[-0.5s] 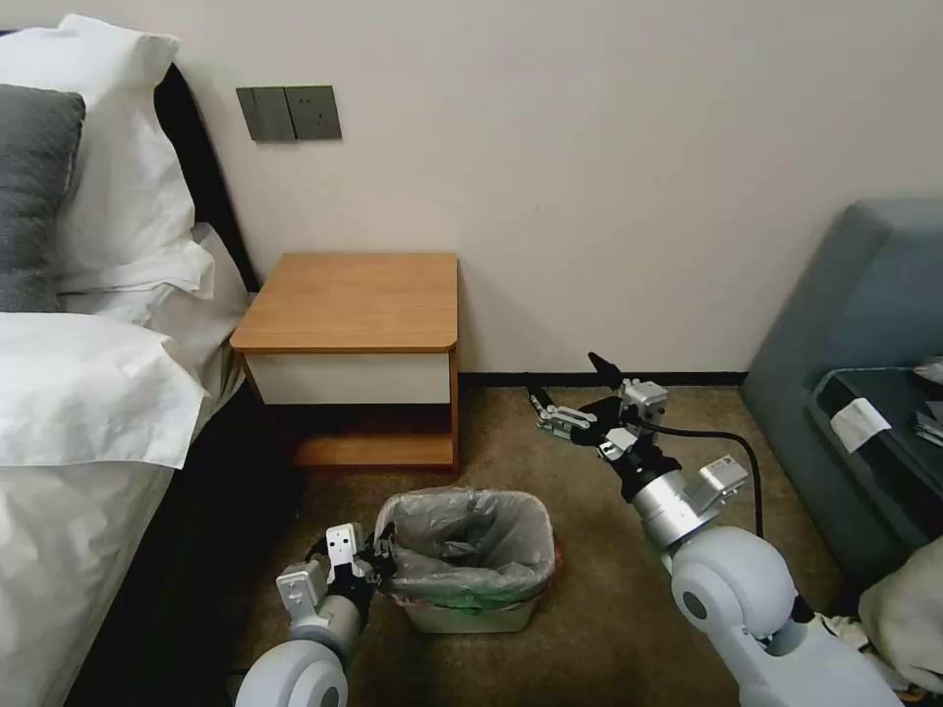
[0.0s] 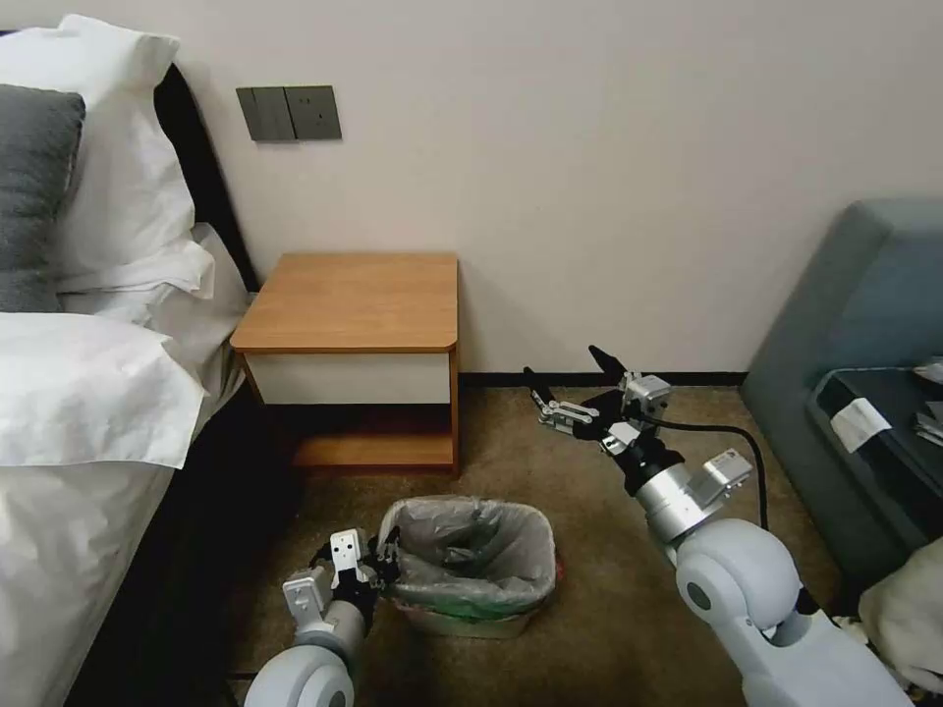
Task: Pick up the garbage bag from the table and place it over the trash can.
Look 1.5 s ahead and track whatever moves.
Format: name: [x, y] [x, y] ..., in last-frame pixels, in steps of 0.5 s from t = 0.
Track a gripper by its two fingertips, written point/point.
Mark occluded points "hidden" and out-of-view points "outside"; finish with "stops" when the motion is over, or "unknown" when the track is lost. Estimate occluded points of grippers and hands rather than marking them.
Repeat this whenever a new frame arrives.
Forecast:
robot's left gripper: [386, 528]/[400, 525] [356, 538]/[404, 524] [321, 491]/[386, 482] [314, 469]/[381, 470]
robot's right gripper: [590, 350]/[528, 371] [569, 376]/[507, 396] [575, 413]/[509, 425] [629, 451]/[562, 458]

